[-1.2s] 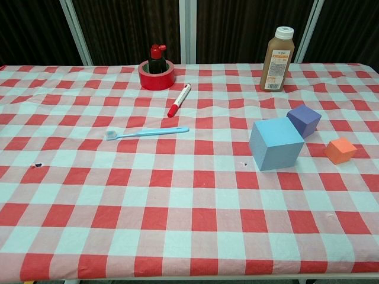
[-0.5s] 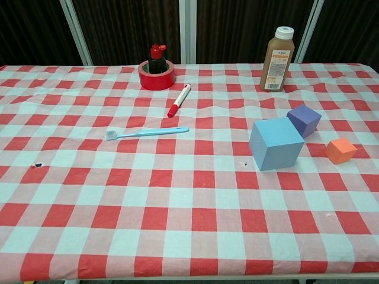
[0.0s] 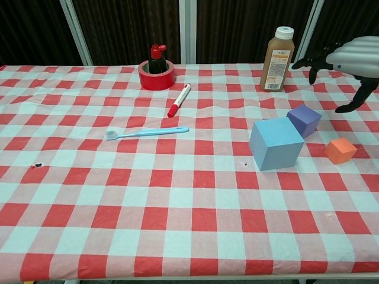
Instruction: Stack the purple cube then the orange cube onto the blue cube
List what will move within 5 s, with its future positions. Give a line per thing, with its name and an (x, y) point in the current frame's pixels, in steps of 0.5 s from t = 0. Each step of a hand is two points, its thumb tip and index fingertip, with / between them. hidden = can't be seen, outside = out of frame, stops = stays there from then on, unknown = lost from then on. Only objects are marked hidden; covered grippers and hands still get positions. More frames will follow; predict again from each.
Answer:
purple cube: (304, 121) (304, 121) (302, 119) (306, 96) (317, 80) (308, 91) (293, 108) (286, 116) (285, 121) stops
five-fingered robot hand: (336, 111)/(312, 83) (319, 123)/(295, 98) (311, 123)/(295, 104) (316, 101)/(302, 79) (328, 84)/(315, 58) (317, 96)/(307, 70) (301, 113)/(293, 88) (293, 120)/(286, 97) (293, 127)/(282, 101) (324, 111)/(307, 79) (354, 119)/(335, 88)

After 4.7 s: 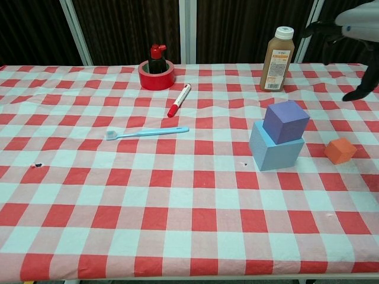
orange cube: (340, 151) (340, 151) (340, 151) (341, 151) (348, 132) (360, 89) (333, 74) (300, 84) (296, 94) (292, 100) (292, 102)
five-fingered robot hand: (343, 99)/(326, 64) (362, 133)/(341, 105) (367, 156)/(346, 132) (354, 158)/(340, 138) (355, 139)/(347, 120) (369, 94)/(361, 74) (341, 77)/(332, 58) (307, 86)/(297, 68) (304, 96)/(293, 79) (301, 103)/(285, 85) (304, 108)/(273, 88)

